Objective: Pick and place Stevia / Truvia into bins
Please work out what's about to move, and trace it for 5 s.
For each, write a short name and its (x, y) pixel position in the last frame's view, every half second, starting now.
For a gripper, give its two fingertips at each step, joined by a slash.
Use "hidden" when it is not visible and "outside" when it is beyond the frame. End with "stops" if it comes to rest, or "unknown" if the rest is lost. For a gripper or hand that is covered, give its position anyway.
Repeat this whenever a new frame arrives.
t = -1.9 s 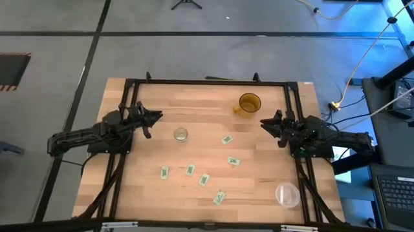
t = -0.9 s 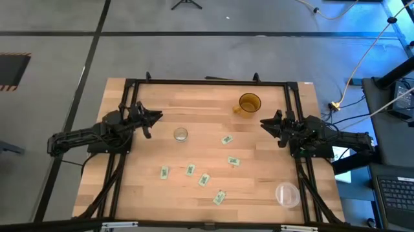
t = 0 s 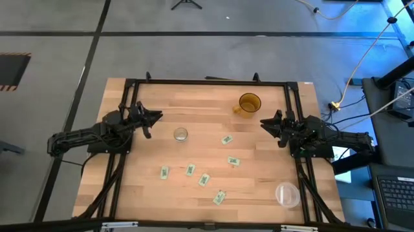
robot's right gripper: (261, 126)/(260, 122) (261, 126)/(260, 122) (261, 126)/(260, 122) (261, 126)/(260, 122) (261, 121)/(262, 117) (263, 116)/(264, 111) (264, 111)/(266, 107) stops

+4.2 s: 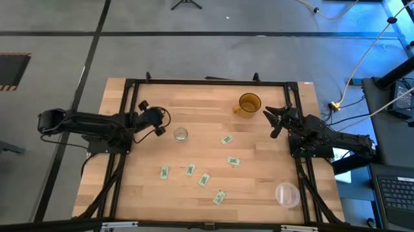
robot's left gripper: (162, 112)/(164, 116) (161, 115)/(164, 119) (161, 116)/(163, 120) (161, 116)/(163, 119) (162, 119)/(162, 119) (164, 116)/(164, 116) (171, 110)/(171, 110) (178, 123)/(178, 123) (181, 134)/(181, 134) stops

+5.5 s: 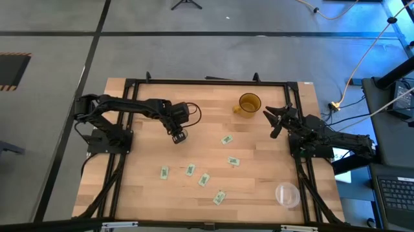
robot's left gripper: (181, 134)/(181, 134) (183, 136)/(184, 137) (188, 133)/(188, 136) (170, 150)/(170, 154) (167, 163)/(166, 166) (168, 166)/(167, 169) (170, 165)/(167, 172) (169, 166)/(166, 172) (168, 168)/(165, 173) stops

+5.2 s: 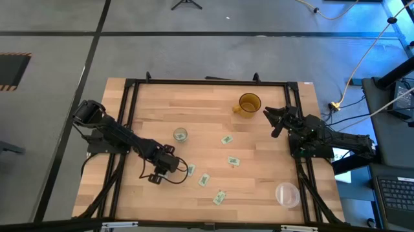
green sweetener packet: (164, 173) (163, 173) hidden hidden hidden hidden hidden hidden hidden hidden (182, 133)
robot's left gripper: (167, 169)/(166, 171) (167, 169)/(167, 169) (172, 150)/(172, 150) (179, 121)/(179, 121) (181, 127)/(181, 128) (181, 131)/(181, 131) (181, 130)/(181, 131) (181, 128)/(181, 131) (181, 125)/(181, 128) (189, 152)/(188, 155) (194, 177)/(192, 179)

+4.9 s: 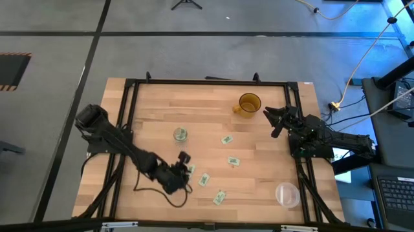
robot's left gripper: (192, 172)/(190, 175) (193, 181)/(192, 185) (191, 170)/(189, 176) (190, 175)/(188, 181) (190, 173)/(188, 179) (189, 172)/(188, 176) (188, 172)/(188, 175) (188, 173)/(188, 175) (188, 169)/(188, 169) (187, 167)/(187, 167) (183, 144)/(183, 144)

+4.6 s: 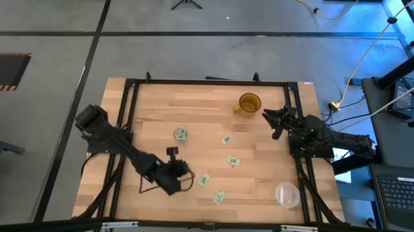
robot's left gripper: (187, 166)/(187, 166) (179, 142)/(179, 142) (179, 134)/(179, 134) (180, 133)/(180, 133) (182, 134)/(182, 134) (180, 137)/(180, 137) (181, 132)/(181, 132) (183, 131)/(183, 131) (182, 122)/(182, 127) (200, 146)/(198, 151) (207, 179)/(204, 184)

